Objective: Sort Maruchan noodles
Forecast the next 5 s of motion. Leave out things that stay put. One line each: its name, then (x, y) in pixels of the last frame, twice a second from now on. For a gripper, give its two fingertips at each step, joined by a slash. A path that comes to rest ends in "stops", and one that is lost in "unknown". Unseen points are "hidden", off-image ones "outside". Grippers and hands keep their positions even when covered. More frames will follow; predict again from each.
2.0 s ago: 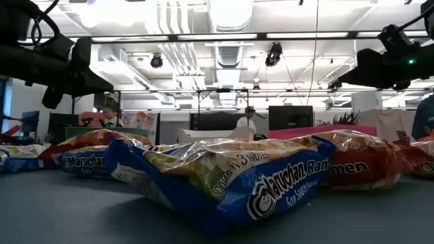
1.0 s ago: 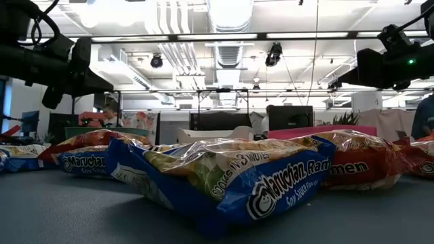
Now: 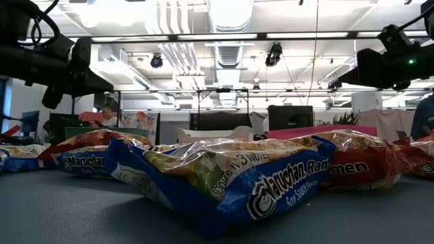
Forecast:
robot's left gripper: (112, 89)/(112, 89) (112, 89)/(112, 89) (113, 81)/(113, 81) (114, 79)/(114, 79) (123, 51)/(123, 51) (132, 44)/(132, 44) (153, 31)/(153, 31) (148, 49)/(148, 49) (147, 51)/(147, 51) (136, 50)/(136, 50) (127, 53)/(127, 53)
robot's right gripper: (335, 92)/(344, 92) (335, 92)/(344, 92) (335, 92)/(344, 92) (335, 92)/(344, 91) (332, 81)/(340, 92) (322, 66)/(324, 83) (298, 49)/(301, 65) (258, 41)/(267, 55) (223, 46)/(235, 61) (220, 84)/(233, 90) (186, 113)/(197, 113)

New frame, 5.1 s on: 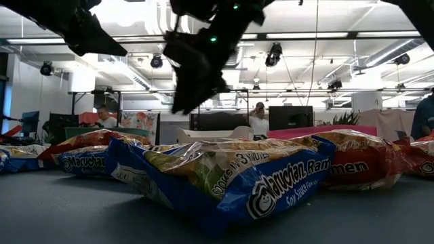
red ramen packet: (95, 144) (95, 144) (95, 144) (92, 144) (94, 144) (95, 144) (97, 144) (99, 144) (100, 144) (108, 143) (122, 136)
robot's left gripper: (126, 55)/(126, 55) (125, 53)/(125, 53) (126, 55)/(126, 55) (126, 55)/(126, 55) (127, 54)/(127, 54) (104, 101)/(104, 101) (84, 138)/(84, 138) (80, 150)/(80, 150) (82, 150)/(82, 150) (89, 147)/(89, 147) (91, 146)/(91, 146)
robot's right gripper: (168, 114)/(177, 116) (133, 127)/(142, 131) (129, 140)/(138, 143) (133, 139)/(133, 139) (141, 120)/(141, 120) (161, 133)/(161, 133) (152, 139)/(152, 139) (142, 129)/(154, 139) (126, 122)/(147, 142) (127, 123)/(141, 136) (135, 130)/(136, 131)

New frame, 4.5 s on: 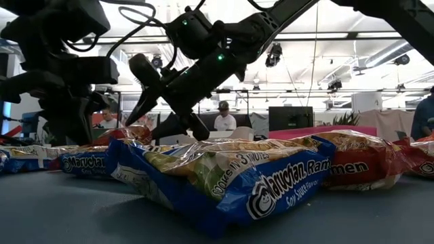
red ramen packet: (108, 143) (122, 136) (135, 128) (154, 119) (193, 102) (228, 98) (262, 104) (296, 110) (311, 113) (313, 114) (314, 117)
robot's left gripper: (89, 147)/(89, 147) (91, 146)/(91, 146) (102, 114)/(102, 114) (113, 72)/(113, 72) (112, 71)/(112, 71) (113, 70)/(113, 70) (113, 70)/(113, 70) (113, 71)/(113, 71) (113, 72)/(113, 72) (114, 77)/(114, 77) (115, 79)/(115, 79)
robot's right gripper: (127, 123)/(141, 136) (135, 130)/(136, 131) (138, 114)/(138, 114) (157, 91)/(157, 91) (192, 72)/(192, 72) (243, 60)/(243, 60) (296, 72)/(296, 72) (310, 87)/(310, 87) (303, 100)/(303, 100) (304, 94)/(304, 94) (305, 98)/(306, 97)

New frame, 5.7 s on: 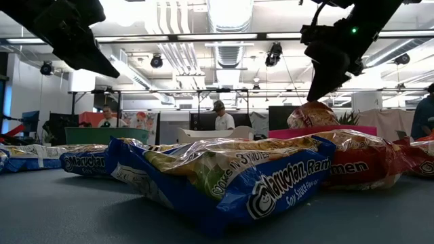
robot's right gripper: (307, 104)/(309, 103) (304, 95)/(304, 95) (304, 94)/(304, 94) (293, 89)/(293, 89) (302, 113)/(302, 113) (304, 121)/(311, 119) (308, 127)/(317, 123) (309, 140)/(318, 135) (313, 138)/(313, 138) (302, 120)/(302, 120) (305, 125)/(310, 123)

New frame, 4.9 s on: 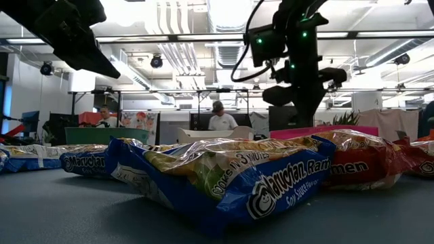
robot's right gripper: (304, 124)/(307, 122) (306, 124)/(316, 120) (310, 137)/(320, 133) (311, 138)/(315, 137) (305, 128)/(305, 128) (308, 117)/(308, 117) (302, 125)/(305, 124) (294, 132)/(306, 130) (292, 147)/(305, 143) (297, 147)/(298, 147) (295, 120)/(295, 120)

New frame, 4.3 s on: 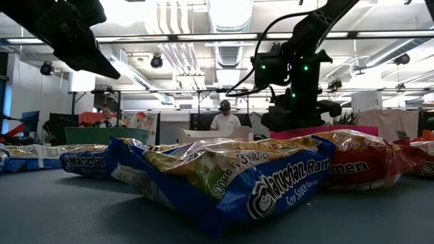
robot's left gripper: (119, 77)/(119, 77) (119, 77)/(119, 77) (119, 77)/(119, 77) (121, 73)/(121, 73) (142, 60)/(142, 60) (165, 64)/(165, 63) (171, 90)/(171, 90) (169, 100)/(170, 100) (166, 136)/(165, 144) (163, 145)/(162, 153) (160, 150)/(159, 152)
robot's right gripper: (295, 151)/(301, 149) (294, 131)/(294, 131) (303, 118)/(303, 118) (275, 95)/(277, 96) (267, 65)/(267, 66) (276, 45)/(275, 45) (270, 55)/(270, 56) (273, 47)/(272, 48) (275, 52)/(275, 53) stops

